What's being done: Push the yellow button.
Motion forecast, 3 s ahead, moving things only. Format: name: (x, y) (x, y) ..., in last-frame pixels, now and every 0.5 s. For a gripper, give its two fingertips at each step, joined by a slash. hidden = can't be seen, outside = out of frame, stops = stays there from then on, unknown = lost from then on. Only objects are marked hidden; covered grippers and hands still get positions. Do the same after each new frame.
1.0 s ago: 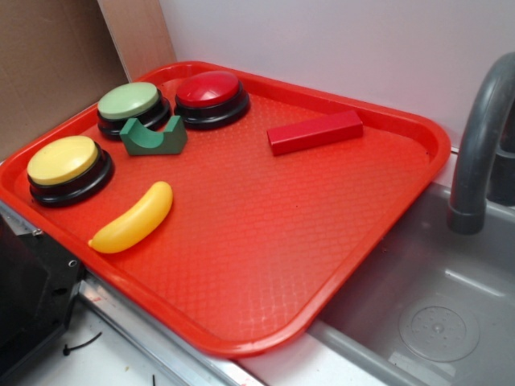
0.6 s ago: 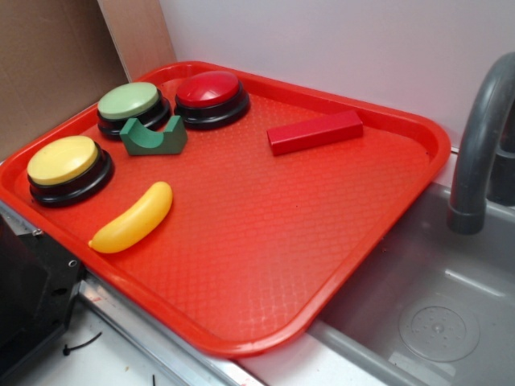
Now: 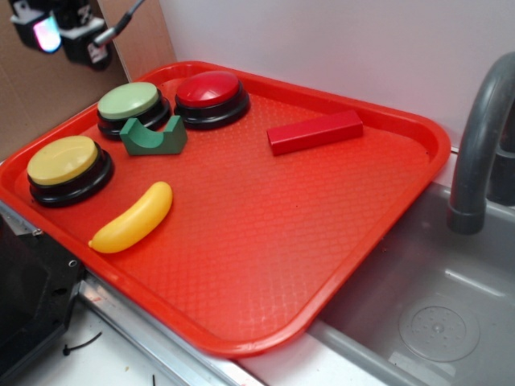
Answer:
robot's right gripper: (49, 48)/(92, 60) (42, 112)/(80, 128) (63, 135)/(98, 153) (64, 136)/(98, 156) (51, 110)/(88, 128) (49, 91)/(87, 109) (43, 78)/(82, 96)

